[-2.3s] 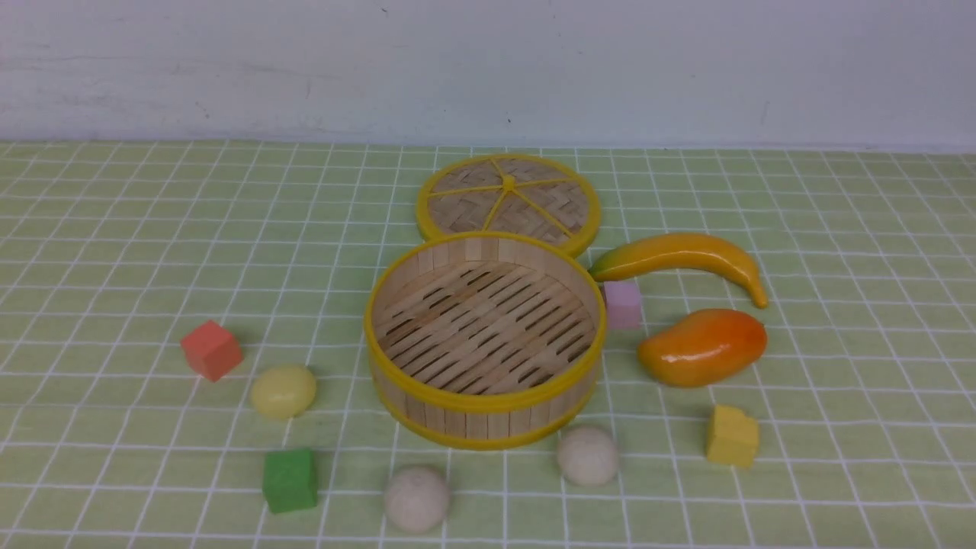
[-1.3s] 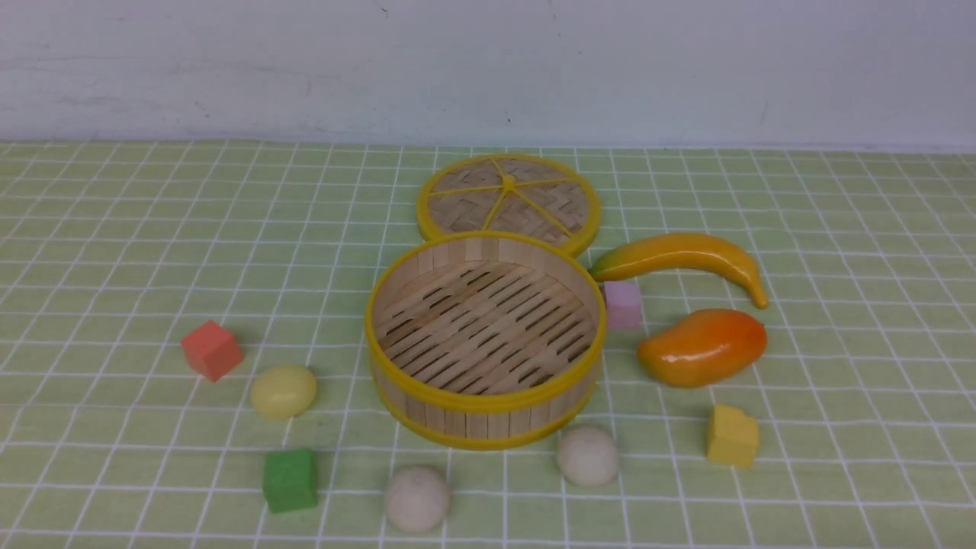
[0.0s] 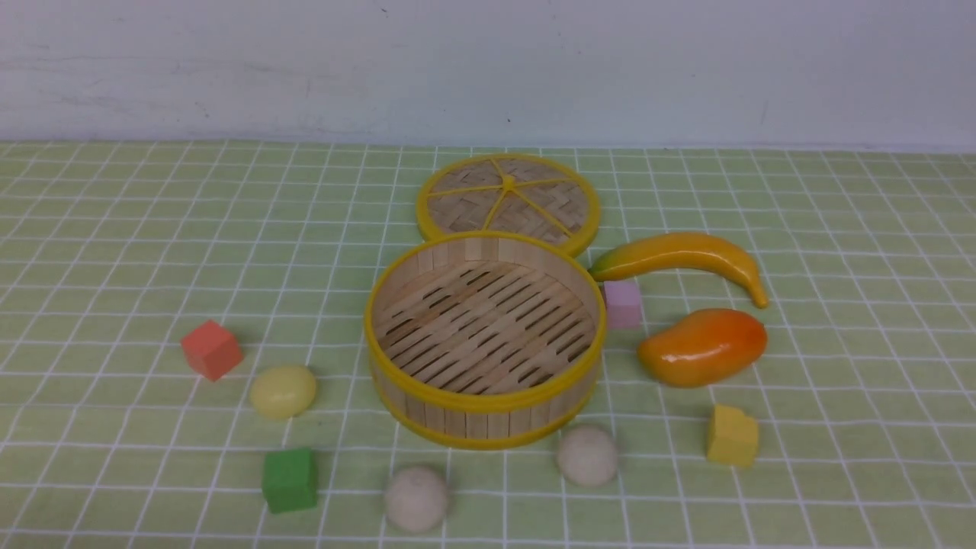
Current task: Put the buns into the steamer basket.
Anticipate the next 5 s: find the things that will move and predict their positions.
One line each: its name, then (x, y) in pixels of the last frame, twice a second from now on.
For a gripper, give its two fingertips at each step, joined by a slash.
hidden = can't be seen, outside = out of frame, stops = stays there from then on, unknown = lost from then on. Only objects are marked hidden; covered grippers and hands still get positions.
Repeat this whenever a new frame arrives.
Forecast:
white bun: (587, 456) (587, 456) (587, 456) (587, 456) (587, 456) (588, 459) (591, 460) (578, 361) (553, 287) (541, 316) (541, 320)
robot's right gripper: outside outside (868, 336)/(901, 336) (701, 390)/(730, 380) (603, 433)/(629, 419) (575, 448)/(602, 438) (584, 451)/(592, 448) (606, 381)/(608, 380) (547, 270)/(549, 269) (536, 299)/(569, 291) (629, 131)/(683, 119)

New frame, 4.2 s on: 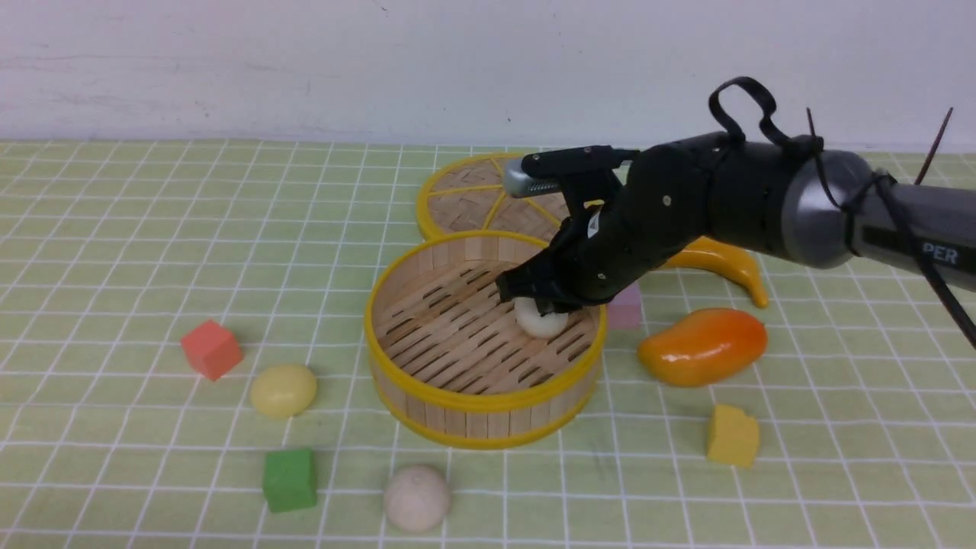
white bun: (416, 499) (416, 499) (416, 499) (416, 499) (416, 499) (416, 499) (415, 501) (428, 470) (450, 415) (469, 370) (475, 368)
robot's left gripper: outside outside outside outside/(43, 238) (292, 424)/(328, 420) (389, 471)/(423, 475) (407, 482)/(439, 486) (416, 493)/(417, 493) (466, 316)/(466, 316) (460, 360)/(477, 363) (318, 239)/(374, 252)
robot's right gripper: (538, 301)/(545, 300) (548, 277)/(591, 266) (726, 56)/(768, 43) (892, 344)/(892, 344) outside outside stops

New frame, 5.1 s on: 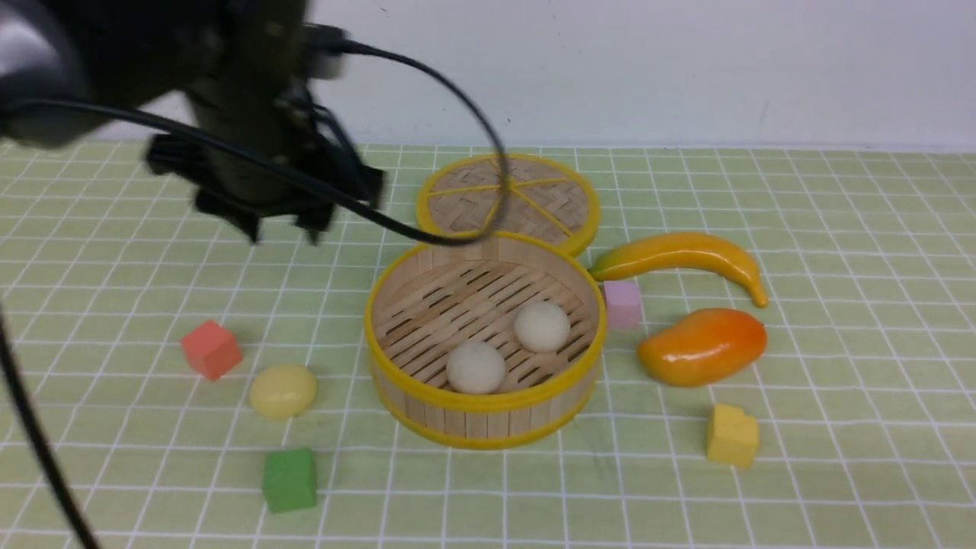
yellow bun: (284, 390) (284, 390) (285, 393) (332, 364) (379, 335) (425, 307) (429, 305) stops
robot's left gripper: (251, 227)/(306, 234) (258, 344)/(299, 339) (270, 379)/(294, 376) (313, 315)/(314, 315) (435, 259)/(443, 255) (400, 250)/(441, 238) (248, 14)/(248, 14) outside outside outside outside

